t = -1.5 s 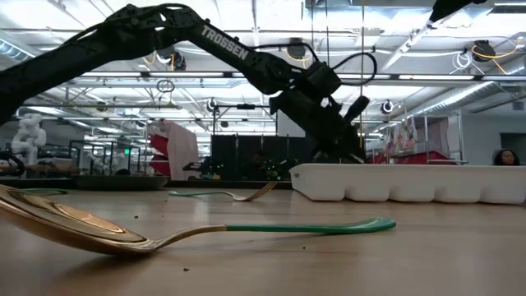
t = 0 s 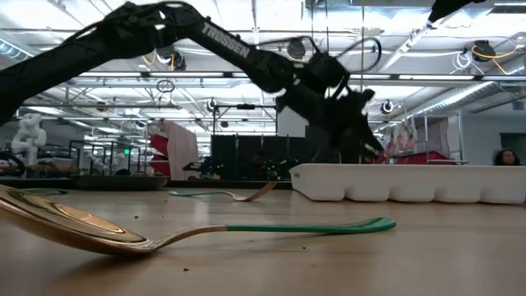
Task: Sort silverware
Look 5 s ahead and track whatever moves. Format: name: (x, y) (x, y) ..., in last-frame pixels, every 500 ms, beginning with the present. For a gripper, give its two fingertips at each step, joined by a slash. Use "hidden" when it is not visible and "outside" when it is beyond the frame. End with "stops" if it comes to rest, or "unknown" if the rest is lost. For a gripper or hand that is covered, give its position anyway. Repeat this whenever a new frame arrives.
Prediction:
gold spoon with green handle: (191, 229) (191, 229) (191, 229) (191, 229) (191, 229) (191, 229) (191, 229) (191, 229) (266, 173) (341, 116) (400, 79)
robot's left gripper: (386, 145)/(382, 152) (322, 36)/(321, 38) outside outside outside outside outside outside outside outside outside
robot's right gripper: (434, 12)/(431, 20) (428, 6)/(427, 15) (420, 3)/(419, 13) outside/(316, 7) (247, 45)/(236, 65) (250, 137)/(227, 150) (210, 159)/(196, 168) (218, 255)/(210, 250) (225, 256)/(225, 256) (301, 93)/(301, 93) (410, 84)/(410, 84)

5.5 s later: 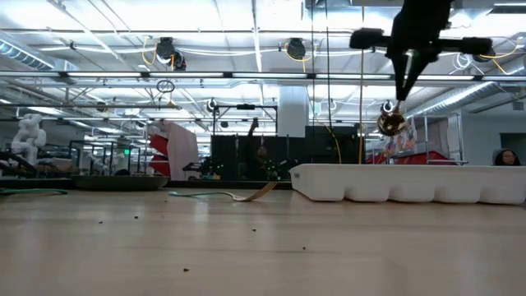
gold spoon with green handle: (394, 120) (373, 146) hidden hidden (348, 168) hidden hidden hidden hidden hidden hidden
robot's left gripper: outside outside outside outside outside outside outside (128, 48)/(121, 46) (38, 139)/(22, 138) (14, 166)/outside outside
robot's right gripper: (402, 100)/(402, 100) (370, 124)/(370, 124) (356, 150)/(356, 150) (358, 169)/(358, 169) (347, 173)/(347, 173) (342, 182)/(341, 181) (352, 179)/(334, 178) (326, 95)/(312, 90) (337, 30)/(328, 27) (347, 27)/(337, 26) (352, 24)/(338, 24)

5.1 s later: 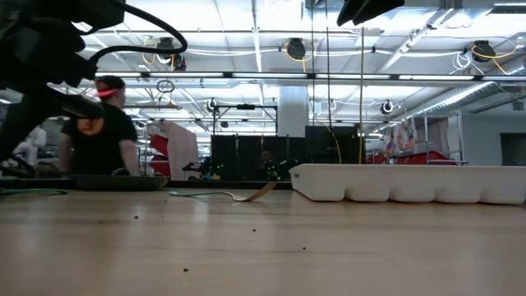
gold knife with green handle: (7, 192) (7, 192) (7, 192) (7, 191) (6, 192) (5, 193) (5, 193) (5, 193) (5, 193) (5, 192) (32, 181)
robot's left gripper: outside (21, 168)/outside (15, 183)/outside (1, 194)/outside outside (8, 182)/outside outside outside outside outside (22, 189)/(22, 189)
robot's right gripper: (352, 24)/(338, 24) (355, 23)/(340, 25) (355, 23)/(340, 26) (357, 22)/(342, 25) (358, 22)/(343, 26) (358, 22)/(343, 27) (358, 22)/(344, 27) (358, 22)/(344, 27) stops

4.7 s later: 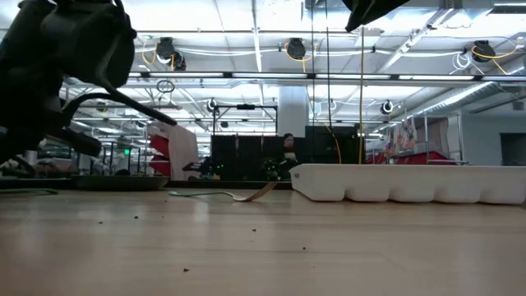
gold knife with green handle: (5, 192) (50, 173) (129, 132) (220, 79) (297, 36) (335, 52) (372, 90) (379, 120) (381, 127) (381, 140) (382, 144)
robot's left gripper: outside (61, 172)/(61, 172) (159, 112)/(159, 112) (249, 55)/(249, 55) (312, 5)/(312, 5) (349, 25)/(349, 25) (392, 73)/(392, 73) (402, 94)/(402, 94) (399, 104)/(399, 104) (401, 122)/(401, 122) (402, 129)/(402, 129)
robot's right gripper: (362, 24)/(348, 30) (360, 23)/(347, 30) (371, 30)/(359, 38) (394, 31)/(385, 37) (408, 20)/(402, 27) (402, 19)/(399, 26) (401, 19)/(398, 27) (396, 20)/(393, 27) (385, 29)/(383, 35) (382, 33)/(378, 38) (382, 33)/(378, 38)

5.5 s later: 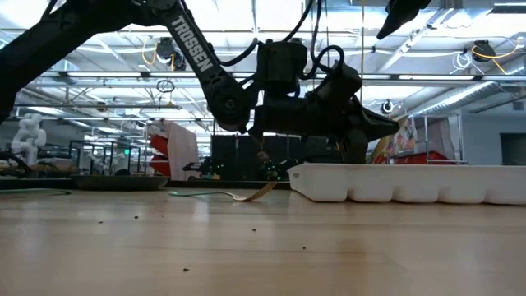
gold knife with green handle: (384, 149) (382, 153) (380, 162) (378, 168) (372, 174) hidden hidden hidden hidden hidden hidden
robot's left gripper: (404, 124)/(406, 127) (402, 127)/(404, 131) (393, 145)/(394, 148) (395, 151)/(394, 154) (383, 162)/(381, 166) (389, 149)/(387, 153) (397, 139)/(396, 143) (391, 136)/(390, 139) (330, 5)/(330, 4) (210, 34)/(211, 32) outside
robot's right gripper: (382, 33)/(378, 38) (382, 33)/(378, 38) (382, 33)/(378, 38) (382, 33)/(379, 39) (381, 32)/(379, 39) (380, 28)/(378, 37) (385, 79)/(383, 87) (398, 74)/(397, 81) (407, 33)/(408, 41) (399, 41)/(404, 49) (303, 75)/(307, 84)

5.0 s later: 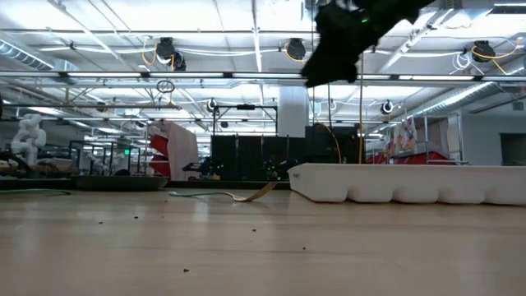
gold fork with green handle: (224, 194) (224, 194) (224, 194) (220, 194) (231, 165) (257, 146) (285, 130) (313, 115) (312, 138) (312, 149) (322, 165)
robot's right gripper: (303, 75)/(307, 84) (223, 108)/(231, 116) (206, 179)/(216, 179) (219, 221)/(220, 221) (223, 185)/(223, 185) (281, 113)/(281, 113) (310, 88)/(310, 88) (307, 119)/(307, 119) (306, 144)/(306, 144) (304, 158)/(304, 158) (310, 170)/(310, 170)

